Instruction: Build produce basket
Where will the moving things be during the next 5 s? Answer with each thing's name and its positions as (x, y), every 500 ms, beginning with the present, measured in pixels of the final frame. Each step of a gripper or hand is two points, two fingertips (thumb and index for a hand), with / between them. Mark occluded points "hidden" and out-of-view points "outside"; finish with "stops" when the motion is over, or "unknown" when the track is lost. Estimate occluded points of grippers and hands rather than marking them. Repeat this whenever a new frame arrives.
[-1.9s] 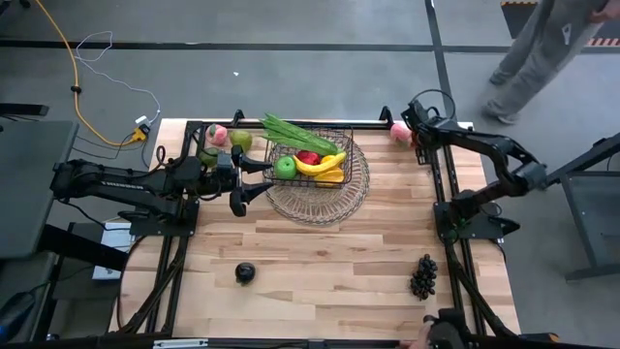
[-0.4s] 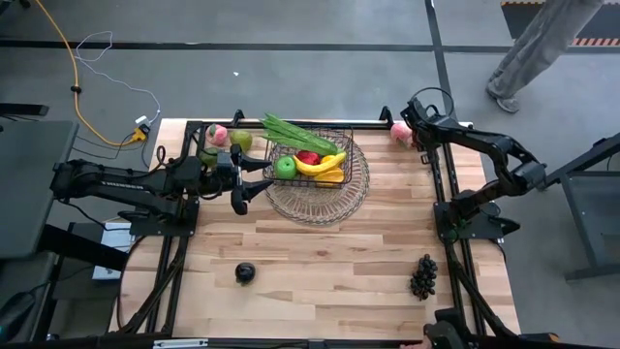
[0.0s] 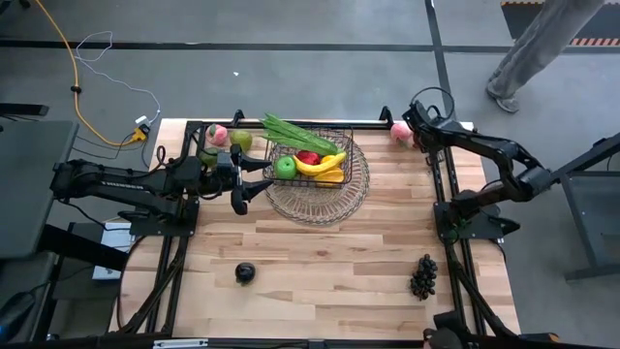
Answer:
pink peach: (401, 133) (399, 133) hidden hidden (398, 133) (398, 133) (398, 133) (398, 134) (398, 136) (396, 138) (389, 122)
human hand: outside outside outside outside (415, 342)/(427, 333) (417, 326)/(433, 321) (403, 323)/(421, 319) (397, 328)/(414, 323) (397, 333)/(412, 326) (398, 337)/(411, 330) outside
robot's right gripper: (424, 137)/(426, 142) (421, 134)/(423, 138) (392, 136)/(398, 140) (390, 109)/(405, 111) (405, 105)/(423, 109) (412, 116)/(429, 120) (397, 123)/(413, 129) (392, 131)/(408, 136) (393, 133)/(407, 137) (392, 135)/(405, 138) (388, 116)/(401, 118)

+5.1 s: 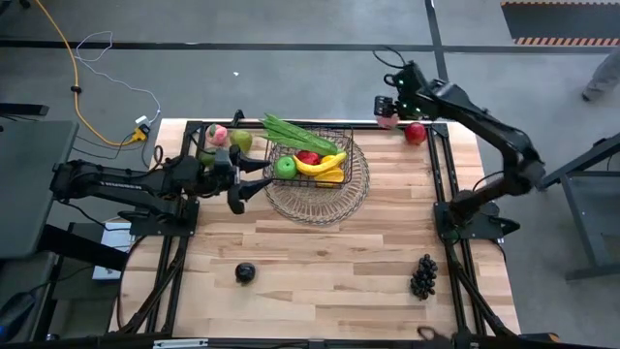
pink peach: (387, 117) (343, 153) (320, 184) (317, 167) (323, 154) (330, 140) (333, 139) stops
robot's right gripper: (383, 113)/(396, 115) (343, 155)/(352, 148) (326, 188)/(327, 175) (323, 169)/(325, 157) (324, 137)/(335, 130) (329, 139)/(340, 134) (330, 140)/(343, 135) (327, 137)/(346, 126) (335, 175)/(350, 156) (353, 177)/(364, 164) (351, 188)/(356, 165)

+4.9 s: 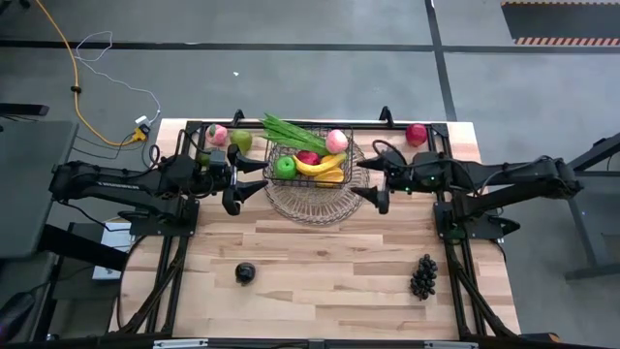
dark plum: (245, 272) (245, 272) (245, 272) (245, 272) (245, 272) (245, 272) (245, 272) hidden hidden hidden (251, 167)
robot's left gripper: (268, 165)/(268, 182) (268, 165)/(268, 183) (268, 165)/(269, 183) (268, 165)/(269, 183) (270, 173)/(269, 190) (253, 240)/(249, 258) (248, 257)/(242, 281) (249, 258)/(243, 282) (251, 258)/(245, 277) (254, 247)/(248, 266) (259, 162)/(262, 180)
robot's right gripper: (351, 188)/(356, 165) (351, 188)/(356, 165) (352, 184)/(356, 166) (354, 176)/(354, 175) (354, 176)/(354, 176) (355, 174)/(355, 174) (355, 174)/(355, 174) (356, 176)/(356, 176) (356, 176)/(356, 176) (356, 176)/(356, 176) (353, 181)/(353, 181)

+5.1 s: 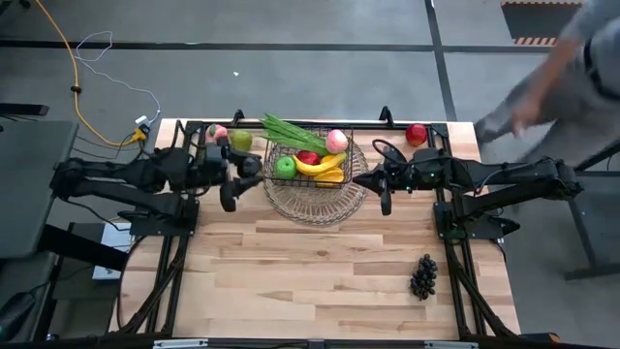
dark plum: (251, 167) (262, 162) (273, 156) (280, 153) hidden hidden (291, 170) stops
robot's left gripper: (262, 159)/(264, 177) (275, 176)/(274, 193) (275, 173)/(275, 189) (296, 138)/(305, 150) (289, 157)/(301, 164) (289, 159)/(302, 166) (288, 156)/(305, 167) (296, 135)/(310, 151) (278, 158)/(282, 180) (269, 165)/(273, 190) (269, 160)/(273, 189)

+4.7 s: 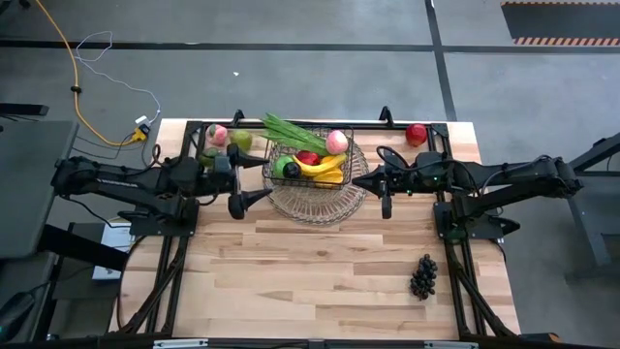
robot's left gripper: (270, 162)/(272, 189) (270, 161)/(273, 190) (269, 161)/(273, 189) (270, 174)/(271, 181) (262, 173)/(262, 173) (263, 177)/(263, 177) (263, 181)/(263, 181) (263, 180)/(263, 180) (262, 172)/(262, 172) stops
robot's right gripper: (352, 182)/(352, 182) (352, 182)/(352, 182) (352, 182)/(352, 182) (352, 182)/(352, 182) (352, 181)/(352, 181) (360, 134)/(363, 131) (387, 115)/(410, 110) (404, 117)/(428, 120) (405, 125)/(428, 127) (405, 125)/(428, 128) (398, 135)/(420, 137)

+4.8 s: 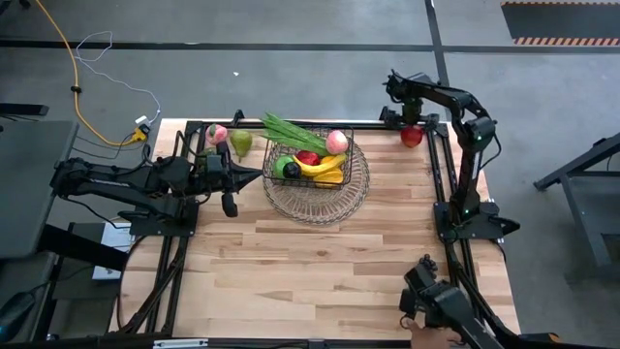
red apple: (412, 135) (411, 128) (411, 121) (385, 135) (347, 181) (324, 196) (319, 184) (320, 174) (319, 162) (318, 151) (312, 150)
human hand: (407, 321)/(421, 314) (412, 331)/(424, 323) (417, 341)/(426, 332) outside outside outside outside outside outside outside outside
robot's left gripper: (262, 172)/(262, 172) (261, 169)/(261, 169) (261, 169)/(261, 169) (262, 171)/(262, 171) (263, 188)/(263, 188) (262, 186)/(262, 186) (261, 182)/(261, 182) stops
robot's right gripper: (402, 132)/(424, 135) (399, 137)/(421, 138) (403, 134)/(422, 132) (375, 125)/(393, 118) (337, 203)/(350, 190) (311, 206)/(315, 189) (316, 199)/(318, 180) (313, 172)/(320, 157) (308, 161)/(322, 151) (310, 152)/(327, 147) (309, 155)/(326, 150)

